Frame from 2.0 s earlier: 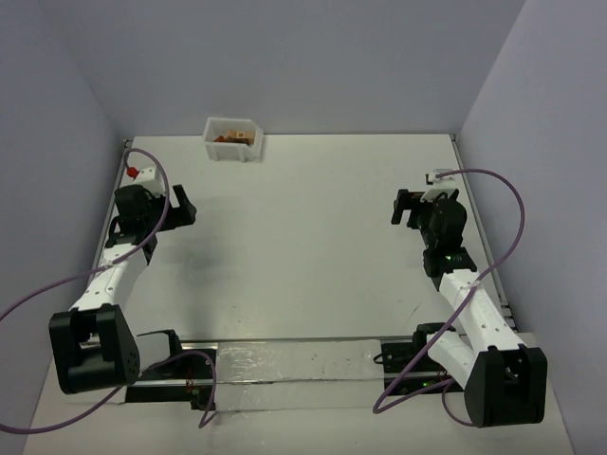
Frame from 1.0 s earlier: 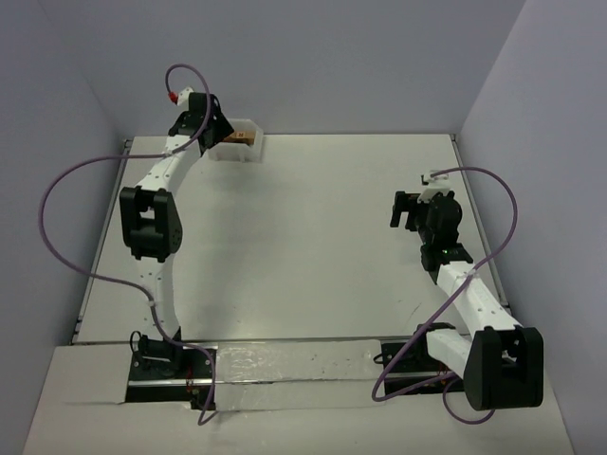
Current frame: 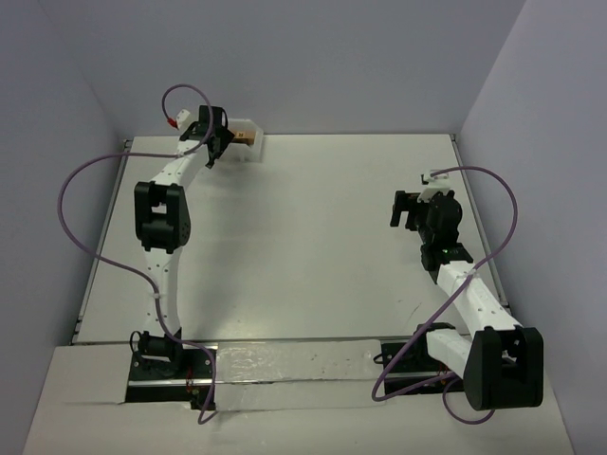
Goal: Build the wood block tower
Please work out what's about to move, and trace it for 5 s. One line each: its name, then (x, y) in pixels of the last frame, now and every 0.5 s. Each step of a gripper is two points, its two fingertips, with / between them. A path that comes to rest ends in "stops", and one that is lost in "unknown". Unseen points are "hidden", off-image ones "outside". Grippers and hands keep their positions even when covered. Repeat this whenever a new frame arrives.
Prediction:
white plastic bin: (233, 139) (233, 146) (217, 166) (219, 195) (227, 196) (240, 211) (252, 221) (255, 224) (250, 222) (246, 216) (240, 207)
long wooden block: hidden hidden (217, 174) (223, 204) hidden hidden hidden hidden hidden hidden hidden
dark brown arch block: (241, 141) (237, 151) (213, 177) (211, 202) hidden hidden hidden hidden hidden hidden hidden
red-brown wedge block: hidden hidden (208, 162) hidden hidden hidden hidden hidden (249, 242) (268, 242) (292, 241)
wooden cube with window marking: (241, 136) (239, 144) (220, 168) (220, 196) hidden hidden hidden hidden hidden hidden hidden
plain wooden cube: (249, 138) (247, 147) (229, 172) (226, 206) hidden hidden hidden hidden hidden hidden (298, 258)
robot's left gripper: (211, 159)/(225, 141) (215, 157)/(218, 154) (194, 172)/(195, 171) (199, 185)/(200, 185) (229, 189)/(230, 189) (250, 206)/(250, 206) (264, 215)/(263, 215) (269, 216)/(269, 217) (251, 211)/(251, 212) (265, 211)/(265, 211) (246, 198)/(246, 198)

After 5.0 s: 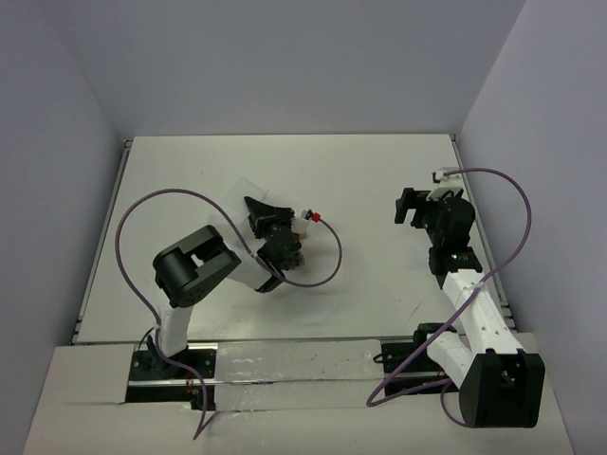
white plastic bin: (240, 207) (267, 184) (267, 191) (229, 148) (222, 151) stops
robot's left gripper: (246, 198)/(246, 198) (250, 164)/(251, 165) (251, 172)/(253, 172) (211, 143)/(212, 142) (207, 145)/(208, 145) (206, 148)/(209, 147) (191, 137)/(212, 134) (164, 74)/(190, 75) (237, 199)/(252, 213) (278, 236)/(284, 256) (285, 247)/(289, 265)
robot's right gripper: (398, 200)/(430, 200) (397, 201)/(429, 201) (395, 203)/(426, 202) (393, 206)/(424, 205) (392, 208)/(422, 207) (391, 209)/(421, 207) (390, 210)/(420, 208) (387, 202)/(418, 197) (371, 212)/(399, 201) (368, 214)/(396, 202) (368, 216)/(395, 203)

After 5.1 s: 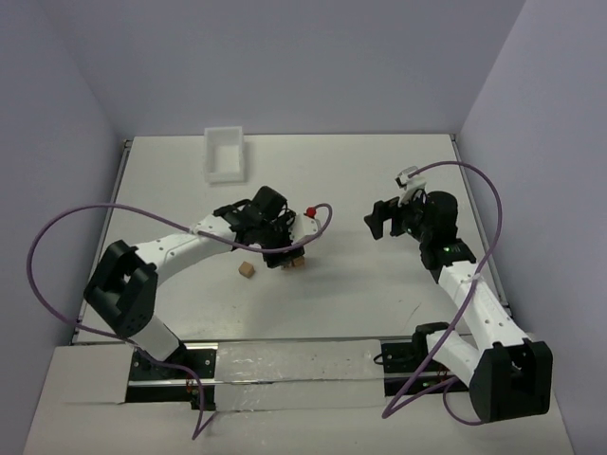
wooden cube with window marking: (285, 262) (285, 262) (285, 262) (285, 262) (285, 262) (286, 262) (287, 261) (290, 260) (300, 241) (312, 220) (303, 226)
plain wooden cube: (298, 258) hidden hidden hidden (298, 258) (298, 258) (299, 258) (301, 258) (311, 240) (322, 219) (313, 225)
robot's left gripper: (284, 242)/(289, 263) (240, 193)/(260, 212) (214, 191)/(239, 202) (214, 193)/(239, 204) (215, 193)/(240, 204) (217, 195)/(241, 206) stops
robot's right gripper: (364, 217)/(391, 205) (304, 247)/(333, 235) (288, 268)/(318, 260) (278, 263)/(309, 256) (278, 265)/(308, 256) (278, 264)/(305, 256) (282, 265)/(305, 258) (286, 263)/(307, 256) (314, 209)/(336, 207) (312, 211)/(333, 210) (287, 234)/(307, 231)

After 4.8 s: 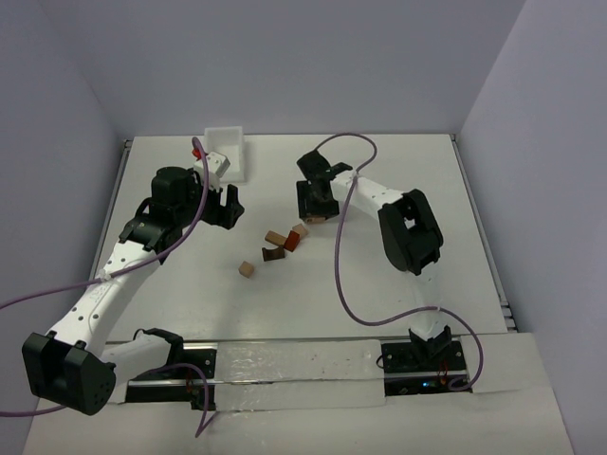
long wooden block: (275, 238) (268, 240) (261, 241) (259, 242) (259, 242) (259, 242) (259, 242) (259, 242) (259, 242) hidden hidden
dark brown arch block: (273, 253) (267, 265) (260, 277) stops
red-brown wedge block: (292, 241) (295, 259) (298, 278) (299, 284) stops
wooden cube with window marking: (309, 217) (293, 240) (277, 263) (286, 254) (295, 242) stops
plain wooden cube: (320, 216) (303, 238) (287, 260) (297, 252) (305, 241) stops
plain wooden cube: (300, 231) (297, 250) (295, 268) (294, 274) stops
robot's left gripper: (220, 197)/(243, 208) (220, 197)/(243, 209) (220, 198)/(243, 209) (219, 197)/(243, 208) (215, 196)/(240, 207) (214, 196)/(239, 207) (214, 196)/(240, 207) (204, 188)/(233, 195) (214, 208)/(239, 211) (248, 245)/(269, 249) (250, 248)/(265, 251)
robot's right gripper: (304, 220)/(324, 218) (270, 248)/(290, 245) (258, 274)/(278, 270) (284, 253)/(306, 249) (292, 245)/(313, 242) (291, 244)/(312, 242) (286, 247)/(315, 244) (285, 227)/(317, 224) (307, 193)/(341, 191) (351, 185)/(384, 189) (350, 189)/(382, 193)

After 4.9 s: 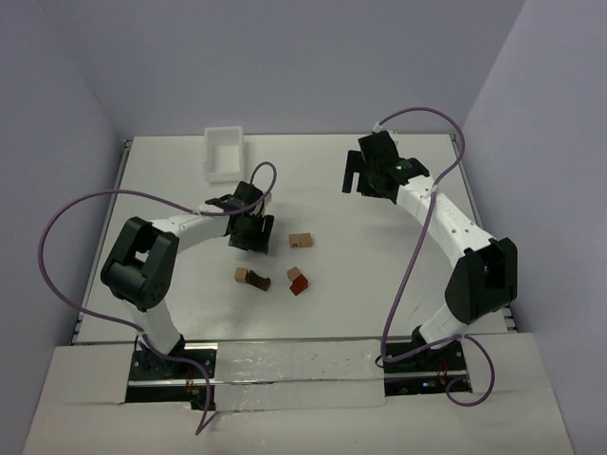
long wooden block: hidden hidden hidden (264, 244) (264, 243) (265, 243) (269, 235) (279, 234) (290, 236) (296, 237) (295, 239)
robot's left gripper: (248, 249)/(267, 252) (251, 243)/(260, 246) (254, 244)/(264, 254) (247, 242)/(258, 254) (249, 243)/(261, 254) (254, 242)/(262, 251) (256, 241)/(262, 247) (269, 226)/(272, 234) (281, 235)/(282, 244) (288, 235)/(290, 243) (292, 232)/(293, 242)
robot's right gripper: (350, 188)/(383, 192) (350, 189)/(382, 193) (349, 189)/(381, 193) (351, 189)/(383, 193) (350, 189)/(382, 193) (350, 189)/(382, 193) (350, 188)/(382, 193) (349, 192)/(380, 194) (378, 200)/(407, 204) stops

